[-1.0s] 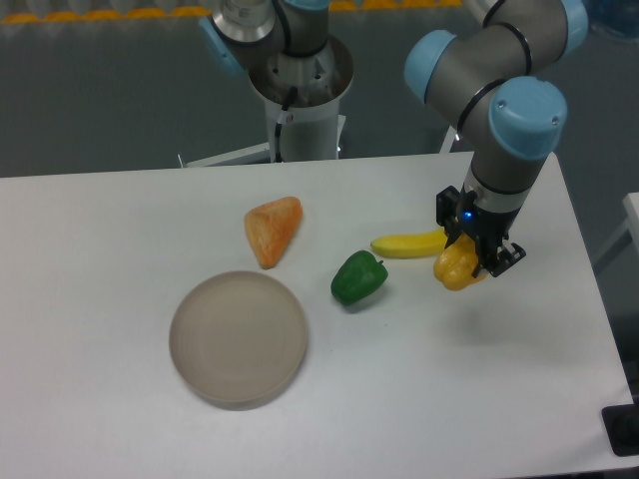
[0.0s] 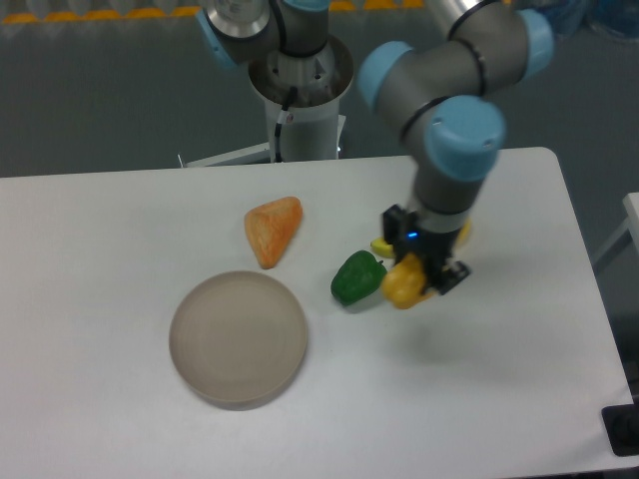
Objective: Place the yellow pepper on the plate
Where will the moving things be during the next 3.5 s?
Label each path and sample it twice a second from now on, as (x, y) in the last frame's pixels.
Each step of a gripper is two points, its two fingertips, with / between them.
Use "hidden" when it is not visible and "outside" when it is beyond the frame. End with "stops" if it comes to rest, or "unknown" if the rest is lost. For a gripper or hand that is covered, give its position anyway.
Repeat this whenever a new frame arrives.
yellow bell pepper: (408, 282) (304, 287) (235, 299) (233, 305) (231, 310) stops
gripper: (418, 281)/(412, 276) (308, 283)/(303, 278) (238, 295)/(234, 290) (241, 325)/(216, 294) (250, 338)/(216, 298) (382, 317)/(339, 281) (459, 299)/(417, 262) (471, 295)/(432, 255)

